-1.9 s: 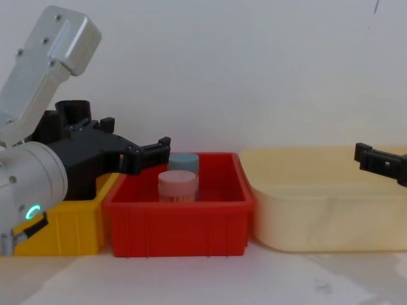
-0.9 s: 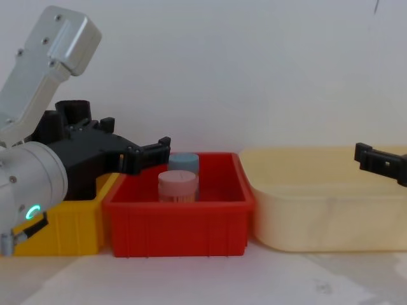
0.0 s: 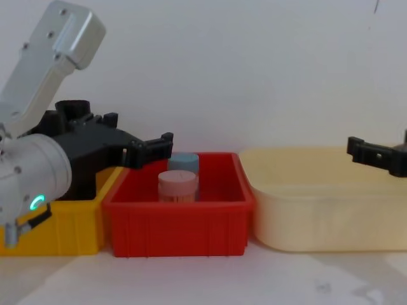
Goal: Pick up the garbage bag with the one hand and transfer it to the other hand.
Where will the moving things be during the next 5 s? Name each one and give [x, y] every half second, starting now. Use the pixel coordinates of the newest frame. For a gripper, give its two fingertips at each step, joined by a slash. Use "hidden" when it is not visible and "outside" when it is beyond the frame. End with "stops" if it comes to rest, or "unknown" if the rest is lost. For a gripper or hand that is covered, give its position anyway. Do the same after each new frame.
robot's left gripper: [120, 116]/[172, 138] [98, 82]/[151, 103] [9, 67]/[64, 85] outside/[24, 103] outside/[29, 123] [8, 128]/[51, 131] [35, 122]/[76, 127] [45, 119]/[85, 124] [48, 117]/[88, 123] stops
robot's right gripper: [350, 143]/[405, 133] [310, 112]/[355, 102] [261, 92]/[301, 85] [226, 96]/[265, 86] [213, 102]/[253, 88] [213, 108]/[253, 91] [215, 112]/[254, 95] [201, 120]/[238, 106] [172, 138]/[208, 129] [155, 154]/[193, 144] [158, 167]/[195, 156]

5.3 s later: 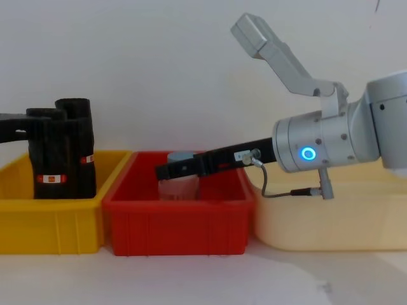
black garbage bag roll: [52, 168] [52, 168] [52, 168] [52, 168] [52, 168] [52, 168] [52, 168] [50, 151] [46, 123] [43, 96] [47, 61]
pink-lidded toothpick jar: [178, 202] [178, 202] [178, 202] [177, 202] [176, 202] [176, 202] [176, 202] [178, 188] [181, 164] [184, 140] [217, 112]
robot's left gripper: [49, 117]/[89, 123] [49, 117]/[89, 123] [49, 117]/[89, 123] [49, 117]/[89, 123] [53, 117]/[85, 122] [58, 118]/[80, 121] [58, 118]/[80, 121] [58, 118]/[80, 121] [58, 113]/[80, 117] [49, 64]/[72, 67] outside
robot's right gripper: [158, 173]/[195, 161] [155, 179]/[192, 166] [153, 182]/[190, 169] [158, 181]/[183, 172] [158, 181]/[182, 173] [158, 181]/[182, 173] [158, 182]/[182, 173] [158, 182]/[182, 173] [159, 180]/[183, 171] [164, 134]/[188, 125] [188, 63]/[213, 55]

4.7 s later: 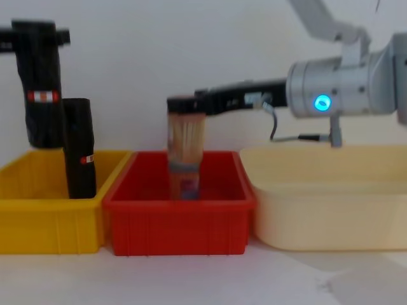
black garbage bag roll: [41, 85] [51, 45] [61, 6] [85, 11] [151, 33] [166, 38] [182, 43] [191, 47] stops
pink-lidded toothpick jar: [186, 130] [237, 99] [289, 69] [339, 95] [365, 101] [357, 132] [349, 163] [345, 182] stops
robot's left gripper: [44, 28]/[67, 31] outside outside outside outside outside outside outside stops
robot's right gripper: [170, 102]/[195, 94] [207, 46]/[233, 37] [274, 44]/[301, 34] [325, 71]/[352, 62] [350, 76]/[377, 68] [353, 80]/[393, 68] [336, 75]/[376, 63] [302, 64]/[338, 52] [263, 56]/[294, 41] [218, 56]/[246, 39] [203, 61]/[234, 44]

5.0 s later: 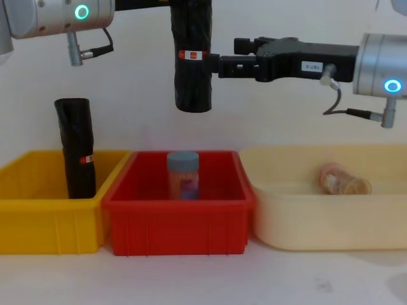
black garbage bag roll: [192, 47] [192, 47] [192, 47] [192, 47] [192, 47] [189, 48] [206, 48] [228, 48] [249, 48] [307, 53] [371, 172]
pink-lidded toothpick jar: [344, 182] [344, 182] [344, 182] [344, 182] [344, 182] [344, 182] [344, 182] [344, 182] [344, 182] [344, 182] [369, 180]
robot's right gripper: [203, 61]/[234, 44] [192, 63]/[224, 47] [181, 59]/[215, 43] [167, 56]/[201, 41] [158, 53]/[189, 40] [162, 49]/[179, 42] [160, 49]/[178, 42] [173, 51]/[191, 43] [218, 56]/[236, 47] [285, 61]/[303, 51] [344, 68]/[380, 50]

